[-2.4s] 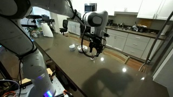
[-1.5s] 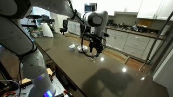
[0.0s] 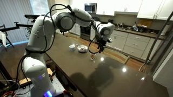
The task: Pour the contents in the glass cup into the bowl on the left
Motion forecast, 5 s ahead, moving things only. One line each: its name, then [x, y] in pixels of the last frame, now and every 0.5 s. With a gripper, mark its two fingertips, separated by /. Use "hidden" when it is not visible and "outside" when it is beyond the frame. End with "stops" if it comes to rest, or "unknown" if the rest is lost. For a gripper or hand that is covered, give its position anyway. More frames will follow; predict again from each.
gripper: [99, 53]/[98, 49] [100, 54]/[99, 50] [101, 59]/[101, 55] [98, 59]/[100, 55] [94, 59]/[96, 56] [94, 60]/[97, 57] [97, 60]/[100, 57] [93, 59]/[97, 57] [92, 58]/[96, 56] stops

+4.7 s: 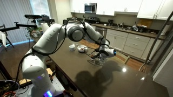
gripper: [91, 58]/[95, 56] [91, 58]/[95, 57] [91, 58]/[96, 57] [91, 57]/[96, 57] [92, 57]/[97, 56] [92, 57]/[97, 56] [91, 57]/[96, 56] [91, 56]/[95, 55] [90, 55]/[95, 54] stops

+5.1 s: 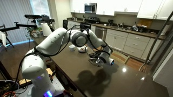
small glass cup: [92, 57] [92, 56] [93, 56] [92, 54] [91, 53] [91, 52] [90, 51] [89, 50] [88, 50] [87, 48] [87, 48]
gripper: [89, 55]/[93, 54] [89, 55]/[93, 54] [90, 54]/[94, 53] [90, 53]/[94, 52] [89, 53]/[92, 52] [88, 52]/[91, 51] [88, 51]/[91, 49] [87, 50]/[90, 49] [86, 50]/[89, 48] [86, 48]/[89, 46] [86, 48]/[89, 46]

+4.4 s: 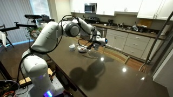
gripper: [86, 48]/[89, 47] [86, 48]/[89, 46] [86, 48]/[88, 46] [85, 48]/[87, 46] [86, 49]/[88, 47] [86, 49]/[88, 46] [86, 48]/[88, 45] [85, 47]/[87, 44] stops

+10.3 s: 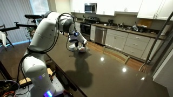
small glass cup: [83, 46] [85, 46] [85, 46] [85, 45] [85, 44] [84, 45] [83, 45] [84, 44] [84, 41] [83, 43] [83, 45]
gripper: [85, 46]/[84, 42] [86, 46]/[86, 42] [87, 45]/[86, 42] [87, 45]/[86, 41] [87, 44]/[86, 40] [86, 44]/[85, 41] [85, 45]/[84, 42] [86, 44]/[85, 40] [86, 40]/[85, 37] [85, 43]/[84, 39] [84, 47]/[83, 43]

